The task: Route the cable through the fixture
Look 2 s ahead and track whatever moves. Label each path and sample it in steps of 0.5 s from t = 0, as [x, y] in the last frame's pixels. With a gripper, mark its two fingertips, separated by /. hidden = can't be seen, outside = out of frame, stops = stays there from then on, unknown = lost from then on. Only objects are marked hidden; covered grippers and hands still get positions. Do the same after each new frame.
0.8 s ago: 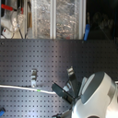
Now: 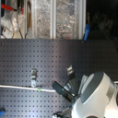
white cable with green marker: [58, 91] [58, 87] [57, 81] [56, 79] [56, 77]
robot's right gripper: [75, 62]/[75, 61] [73, 58]/[73, 57] [68, 54]/[68, 53] [65, 53]/[66, 52] [63, 51]/[64, 50]

